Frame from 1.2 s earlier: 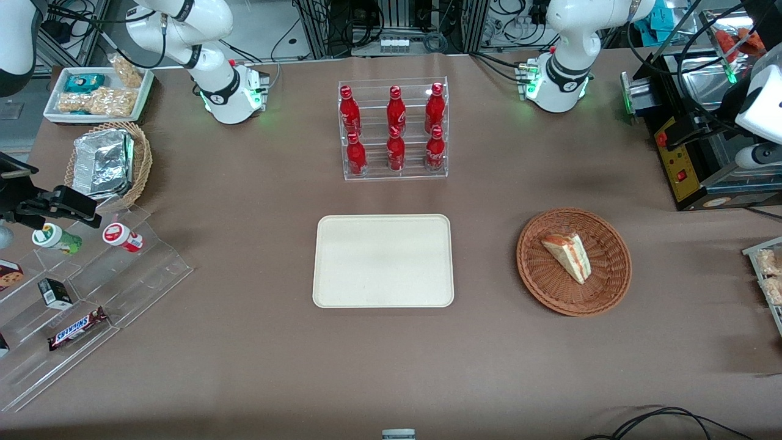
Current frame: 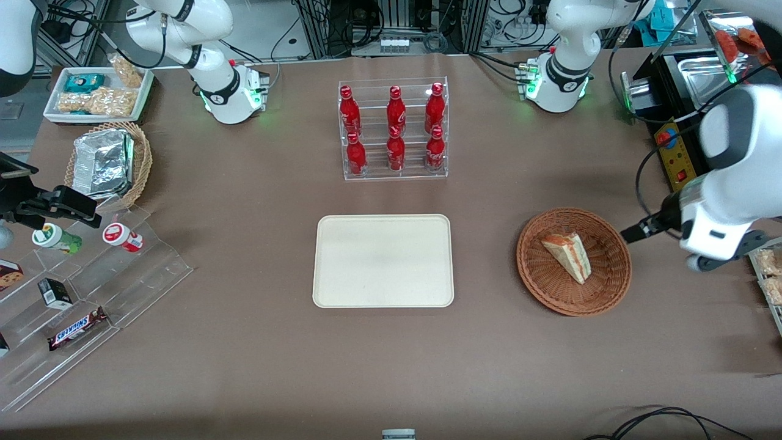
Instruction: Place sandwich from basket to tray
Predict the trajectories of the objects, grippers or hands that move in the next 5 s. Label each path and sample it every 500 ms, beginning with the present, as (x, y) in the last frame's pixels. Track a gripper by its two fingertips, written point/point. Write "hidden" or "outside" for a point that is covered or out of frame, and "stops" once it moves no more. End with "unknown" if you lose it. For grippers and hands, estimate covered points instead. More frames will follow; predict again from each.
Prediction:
wedge sandwich: (568, 257) (568, 257) (568, 257) (568, 257) (568, 257) (563, 256) (515, 253) (459, 251) (398, 253) (382, 252) (381, 251)
gripper: (626, 234)/(662, 216) (593, 258)/(621, 237) (569, 264)/(594, 243) (562, 260)/(586, 239) (562, 253)/(577, 239) (568, 252)/(572, 248) (541, 241)/(546, 239) (446, 225)/(452, 224) (394, 239)/(401, 238) (373, 237)/(393, 236) (371, 236)/(404, 230)

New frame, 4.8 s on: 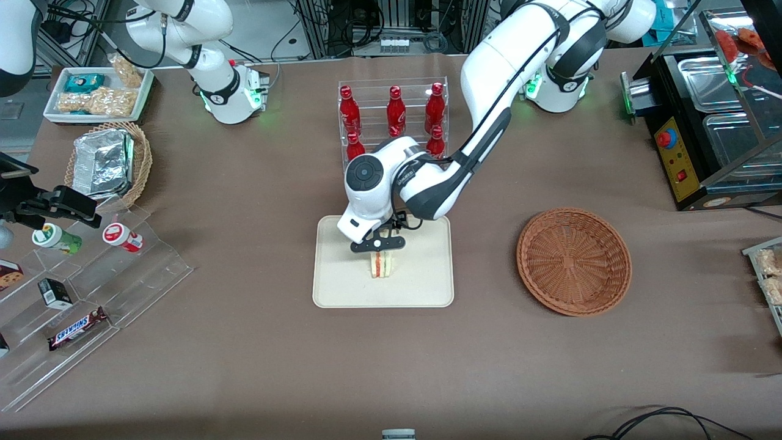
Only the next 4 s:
gripper: (364, 235)/(396, 231) (405, 235)/(442, 224) (533, 204)/(575, 195) (633, 184)/(677, 171) (661, 144)/(712, 134) (676, 139)/(730, 128) (673, 148)/(726, 139) (684, 148)/(738, 138) (682, 144)/(736, 134)

